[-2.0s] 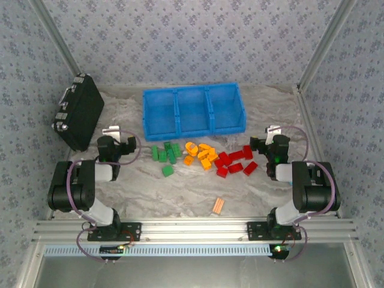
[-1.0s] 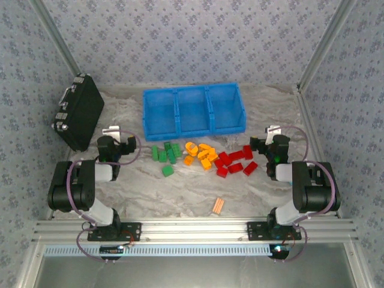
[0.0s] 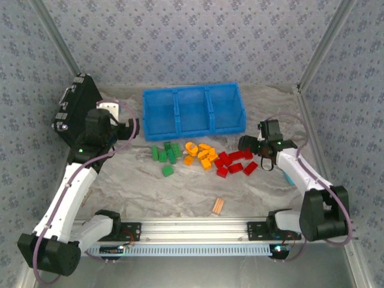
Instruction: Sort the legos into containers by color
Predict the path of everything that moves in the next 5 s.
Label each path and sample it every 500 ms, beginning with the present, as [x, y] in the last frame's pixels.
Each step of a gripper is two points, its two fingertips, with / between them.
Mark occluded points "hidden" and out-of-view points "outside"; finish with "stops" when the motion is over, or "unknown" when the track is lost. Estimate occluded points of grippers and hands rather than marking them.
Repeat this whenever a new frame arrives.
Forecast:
long red lego brick: [248, 152] [249, 152] [250, 153] [251, 152] [243, 129] [232, 112] [224, 111] [218, 117] stops
robot's left gripper: [109, 120]/[134, 120] [130, 140]/[152, 147] [137, 141]/[158, 151] [140, 142]/[160, 151] [142, 133]/[163, 143] [141, 130]/[163, 136] [139, 132]/[161, 136] [138, 135]/[160, 139] [139, 138]/[161, 142] [139, 139]/[161, 144] [137, 142]/[158, 148]
robot's right gripper: [243, 144]/[262, 149] [241, 145]/[259, 149] [245, 147]/[256, 151] [249, 149]/[255, 151] [243, 121]/[249, 123] [227, 104]/[233, 104] [221, 105]/[228, 105] [223, 109]/[231, 109] [210, 141]/[223, 141] [207, 156]/[217, 156] [207, 153]/[211, 152]

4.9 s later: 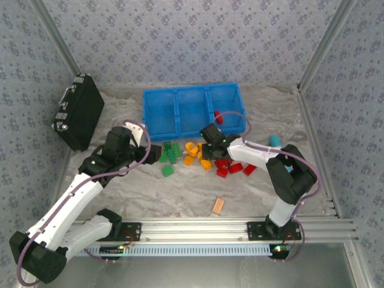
long red lego brick: [250, 168] [250, 168] [250, 168] [250, 168] [250, 168] [250, 168] [250, 168] [250, 168] [249, 150] [246, 127] [234, 115]
robot's left gripper: [137, 142]/[158, 147] [136, 142]/[158, 148] [134, 141]/[156, 148] [135, 143]/[156, 149] [138, 141]/[158, 147] [147, 138]/[166, 144] stops
robot's right gripper: [207, 153]/[212, 153] [201, 139]/[205, 138] [192, 118]/[196, 118] [190, 117]/[197, 116] [196, 123]/[209, 120] [241, 165]/[256, 168] [250, 167]/[262, 176] [249, 163]/[260, 171] [252, 165]/[258, 169] [246, 130]/[251, 132] [227, 102]/[232, 103]

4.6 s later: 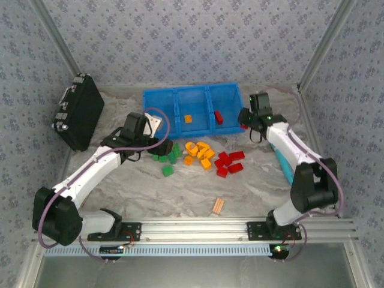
long red lego brick: [246, 122] [231, 113] [222, 111] [223, 115] stops
robot's left gripper: [151, 137]/[170, 144] [148, 139]/[167, 146] [142, 146]/[162, 152] [141, 147]/[161, 153] stops
robot's right gripper: [243, 117]/[248, 119] [223, 102]/[228, 103] [218, 106]/[224, 106] [218, 113]/[228, 113] [226, 120]/[237, 120] [235, 147]/[250, 148] [231, 152]/[248, 153] [229, 153]/[246, 154] [231, 152]/[243, 153] [232, 145]/[244, 145] [226, 118]/[237, 118]

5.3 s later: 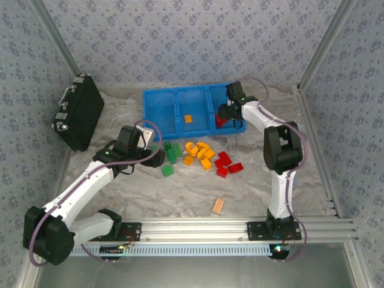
robot's left gripper: [142, 149]/[162, 155] [142, 150]/[161, 156] [141, 150]/[161, 156] [140, 149]/[160, 155] [139, 148]/[160, 154] [138, 147]/[159, 154] [140, 149]/[160, 155] [140, 149]/[160, 156] [139, 148]/[159, 156] [136, 136]/[157, 145] [137, 101]/[160, 112]
robot's right gripper: [223, 114]/[234, 115] [220, 104]/[230, 105] [217, 103]/[231, 104] [216, 103]/[231, 104] [218, 101]/[229, 102] [222, 109]/[230, 109] [237, 154]/[245, 157] [238, 162]/[246, 173] [236, 164]/[243, 176] [234, 164]/[240, 173] [235, 167]/[239, 171]

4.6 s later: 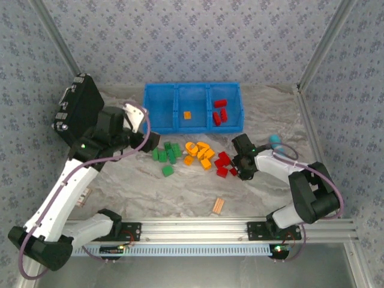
long red lego brick: [236, 170] [238, 166] [233, 146] [224, 114] hidden hidden hidden [219, 111] stops
long red lego brick: [225, 158] [225, 158] [225, 158] [225, 158] [225, 158] [225, 158] [225, 158] [225, 158] [224, 159] [224, 155] [227, 137]
robot's left gripper: [135, 125]/[157, 135] [139, 96]/[162, 108] [136, 87]/[159, 98] [135, 88]/[157, 98] [135, 90]/[157, 100] [135, 92]/[157, 102] [134, 94]/[156, 104] [135, 89]/[157, 100] [137, 91]/[159, 102] stops
robot's right gripper: [235, 166]/[240, 174] [235, 165]/[239, 169] [232, 130]/[237, 132] [226, 110]/[231, 110] [221, 107]/[228, 107] [219, 109]/[231, 110] [219, 125]/[231, 124] [215, 150]/[228, 147] [216, 155]/[228, 153] [220, 155]/[227, 154] [229, 152]/[234, 152]

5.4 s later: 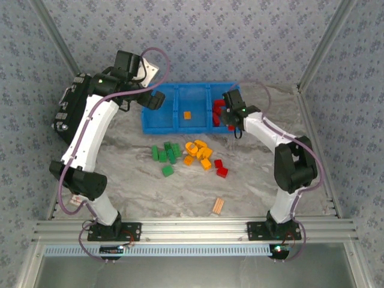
long red lego brick: [229, 123] [223, 112] stops
robot's left gripper: [137, 88]/[159, 99] [137, 92]/[157, 105] [136, 93]/[156, 106] [135, 95]/[155, 109] [137, 93]/[157, 107] [135, 92]/[156, 106] [133, 95]/[154, 108] [133, 95]/[154, 109] [132, 94]/[153, 108] [129, 94]/[151, 107] [126, 95]/[147, 107]
robot's right gripper: [228, 118]/[234, 117] [223, 105]/[228, 105] [221, 105]/[231, 105] [222, 104]/[231, 104] [225, 132]/[235, 132] [216, 153]/[226, 152] [214, 160]/[223, 159] [216, 162]/[223, 161] [223, 120]/[230, 120] [220, 100]/[227, 100] [219, 103]/[228, 103]

